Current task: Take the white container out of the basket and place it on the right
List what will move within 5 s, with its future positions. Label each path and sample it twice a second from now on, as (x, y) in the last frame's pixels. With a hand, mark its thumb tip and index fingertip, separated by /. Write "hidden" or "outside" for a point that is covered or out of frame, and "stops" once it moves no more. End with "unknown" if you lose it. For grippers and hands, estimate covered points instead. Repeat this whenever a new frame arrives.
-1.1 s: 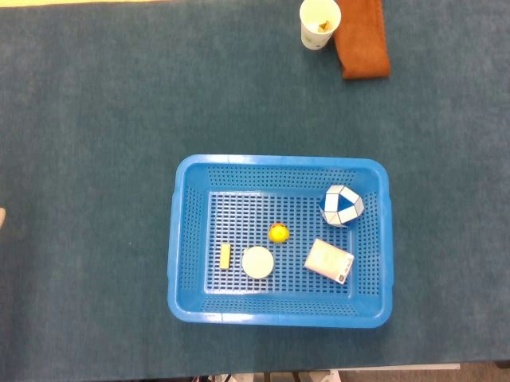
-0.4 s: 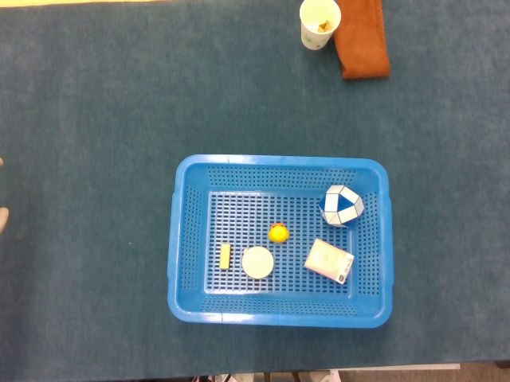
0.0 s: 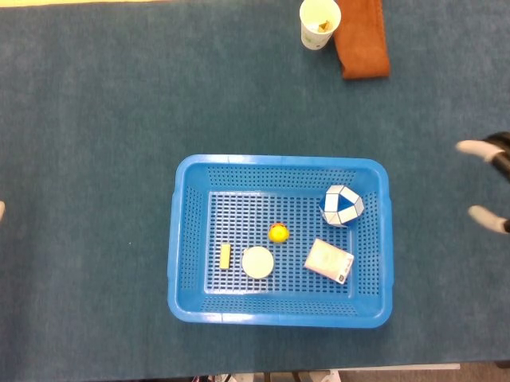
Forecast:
white round container: (257, 262) (257, 262) (257, 262) (257, 262) (258, 262) (260, 262) (280, 225) (399, 145) (441, 139) (433, 151) (433, 151)
right robot hand: (473, 210)/(460, 146) (379, 244)/(347, 201) (321, 265)/(282, 234) (291, 271)/(249, 244) (280, 274)/(238, 250) (276, 274)/(240, 254) (294, 240)/(261, 210) (404, 165)/(388, 127) (444, 157)/(433, 123) (448, 169)/(432, 107) (477, 166)/(469, 92)

